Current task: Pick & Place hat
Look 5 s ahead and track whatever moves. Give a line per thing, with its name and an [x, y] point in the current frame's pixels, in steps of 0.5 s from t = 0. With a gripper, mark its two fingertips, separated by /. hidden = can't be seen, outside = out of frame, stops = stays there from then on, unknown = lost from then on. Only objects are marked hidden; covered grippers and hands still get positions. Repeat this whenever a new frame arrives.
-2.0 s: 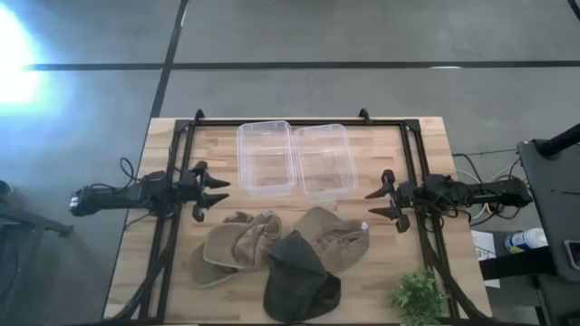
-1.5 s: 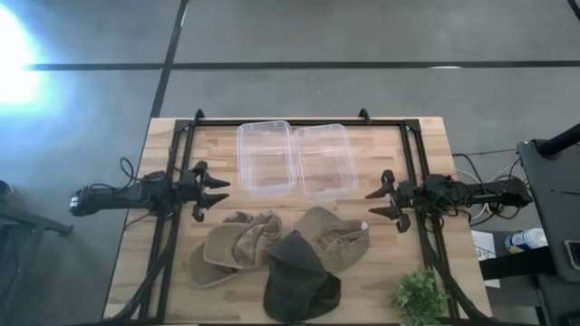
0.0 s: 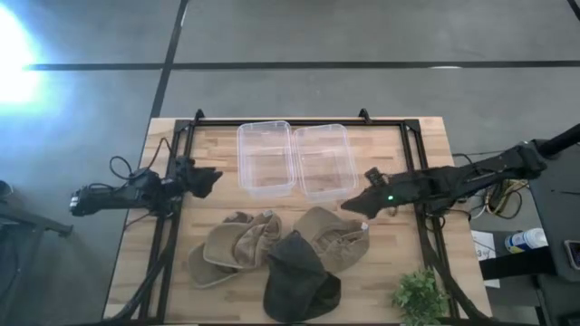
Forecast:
tan baseball cap: [243, 241] [243, 241] [243, 241] [243, 241] [243, 241] [241, 233] [242, 199] [257, 141] [268, 156] [271, 165] [267, 170]
tan baseball cap: [222, 253] [222, 253] [222, 253] [222, 253] [222, 253] [221, 259] [220, 267] stops
robot's left gripper: [225, 174]/[220, 170] [224, 194]/[222, 193] [214, 227]/[213, 235] [212, 253]/[210, 262] [219, 258]/[217, 266] [216, 265]/[216, 265] [229, 191]/[229, 191] [267, 168]/[267, 168] [266, 161]/[268, 161] [262, 165]/[268, 166] [210, 204]/[216, 212]
robot's right gripper: [340, 208]/[343, 205] [304, 229]/[307, 222] [306, 234]/[310, 225] [314, 228]/[318, 218] [318, 226]/[321, 215] [324, 220]/[327, 209] [331, 184]/[334, 173] [340, 176]/[343, 164] [341, 175]/[344, 164] [341, 174]/[344, 163] [341, 180]/[344, 169]

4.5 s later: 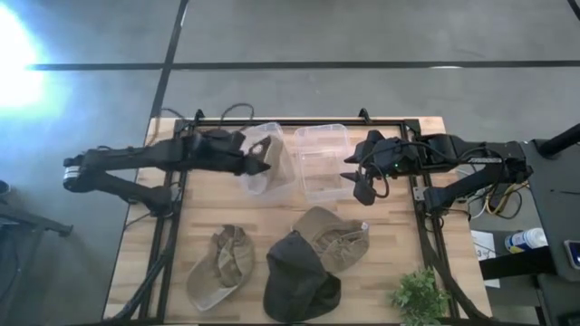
tan baseball cap: [220, 267] [220, 267] [219, 266] [219, 265] [226, 266] [238, 270] [249, 255] [260, 214] [271, 173] [272, 148] [266, 147]
robot's left gripper: [262, 165]/[268, 166] [210, 204]/[216, 212] [191, 247]/[196, 256] [198, 258]/[203, 266] [206, 266]/[210, 273] [222, 278]/[222, 278] [241, 230]/[241, 230] [235, 167]/[235, 167] [249, 132]/[249, 132] [260, 150]/[260, 150] [254, 151]/[253, 151]
robot's right gripper: [341, 174]/[344, 163] [341, 180]/[344, 169] [341, 182]/[345, 171] [341, 182]/[345, 171] [341, 181]/[345, 171] [341, 181]/[345, 171] [340, 175]/[345, 165] [339, 175]/[343, 165] [338, 174]/[342, 164] [337, 174]/[341, 164] [308, 162]/[311, 152]

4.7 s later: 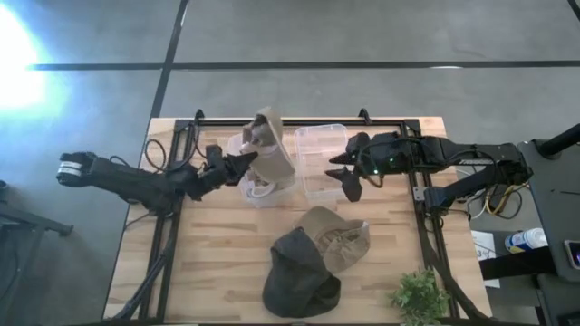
tan baseball cap: [267, 147] [266, 147] [263, 148] [255, 143] [254, 142] [255, 141] [256, 140] [260, 144] [263, 147] [261, 155] [255, 164]
robot's left gripper: [256, 151]/[256, 151] [259, 155]/[259, 155] [255, 158]/[255, 158] [249, 153]/[249, 153] [252, 151]/[252, 151] [253, 153]/[253, 153] [256, 153]/[255, 152] [262, 184]/[261, 183] [249, 185]/[250, 189] [222, 152]/[226, 155] [239, 168]/[241, 171]
robot's right gripper: [325, 171]/[329, 161] [294, 163]/[298, 154] [287, 157]/[294, 149] [295, 158]/[303, 149] [284, 158]/[291, 150] [281, 157]/[289, 149] [281, 146]/[281, 145] [292, 124]/[292, 124] [285, 140]/[285, 140] [276, 152]/[277, 151] [263, 170]/[264, 169]

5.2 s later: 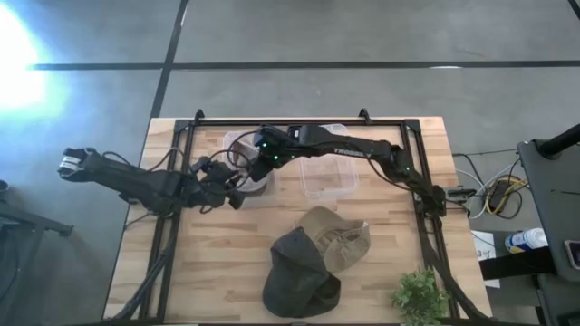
tan baseball cap with white tag: [333, 239] [333, 239] [333, 239] [333, 239] [333, 239] [331, 237] [322, 229] [304, 214] stops
black baseball cap: [295, 272] [295, 272] [295, 272] [295, 272] [295, 272] [294, 270] [289, 269] [281, 273] [281, 268] [284, 257] [286, 258]
black baseball cap: [306, 284] [306, 284] [306, 284] [306, 284] [306, 284] [305, 283] [302, 281] [297, 278] [302, 274] [304, 268] [305, 269]
clear plastic bin: [325, 162] [325, 162] [325, 162] [325, 162] [325, 162] [325, 162] [325, 158] [325, 147] stops
robot's left gripper: [238, 172]/[241, 174] [240, 169]/[242, 172] [243, 166]/[245, 169] [247, 207]/[248, 211] [242, 254]/[242, 258] [267, 268]/[268, 272] [286, 263]/[287, 267] [261, 269]/[264, 272] [269, 259]/[272, 259] [287, 240]/[290, 240] [289, 245]/[292, 245]
robot's right gripper: [260, 165]/[261, 164] [260, 167]/[266, 162] [287, 167]/[294, 157] [315, 208]/[320, 197] [331, 257]/[336, 246] [324, 289]/[329, 280] [303, 252]/[310, 245] [297, 237]/[303, 230] [318, 286]/[324, 278] [324, 314]/[329, 306] [302, 320]/[307, 313]

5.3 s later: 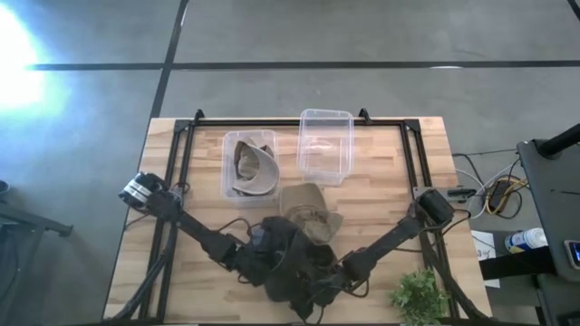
black baseball cap: [287, 259] [276, 274] [278, 271] [278, 259] [294, 204] [317, 163] [334, 148] [333, 156] stops
robot's left gripper: [282, 256]/[285, 257] [272, 276]/[275, 277] [276, 272]/[279, 273] [275, 263]/[276, 265] [248, 244]/[247, 248] [246, 239]/[246, 243] [249, 234]/[249, 238] [249, 232]/[250, 236] [251, 229]/[251, 233] [258, 223]/[259, 227] [272, 253]/[273, 256]
robot's right gripper: [290, 308]/[295, 302] [282, 291]/[288, 286] [286, 279]/[291, 274] [295, 271]/[295, 271] [308, 230]/[308, 230] [341, 154]/[341, 154] [343, 144]/[343, 144] [342, 167]/[342, 167] [340, 167]/[338, 160] [349, 173]/[352, 160] [340, 237]/[343, 225]

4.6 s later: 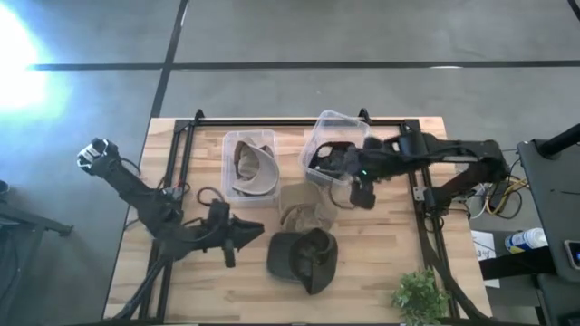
black baseball cap: [303, 260] [303, 260] [303, 260] [300, 268] [301, 257] [302, 246] [299, 204] [298, 154] [306, 143] [314, 143] [319, 142]
robot's left gripper: [262, 225]/[263, 228] [270, 256]/[271, 259] [270, 239]/[273, 244] [272, 237]/[274, 245] [273, 250]/[275, 258] [279, 255]/[280, 256] [274, 214]/[274, 214] [269, 175]/[269, 175] [282, 165]/[282, 165] [287, 165]/[287, 165] [289, 169]/[290, 169]
robot's right gripper: [350, 184]/[354, 172] [331, 246]/[334, 235] [312, 270]/[316, 260] [312, 280]/[316, 269] [310, 275]/[314, 264] [306, 272]/[310, 261] [331, 233]/[336, 222] [340, 195]/[346, 190] [323, 195]/[330, 189] [320, 181]/[328, 177] [316, 169]/[317, 168]

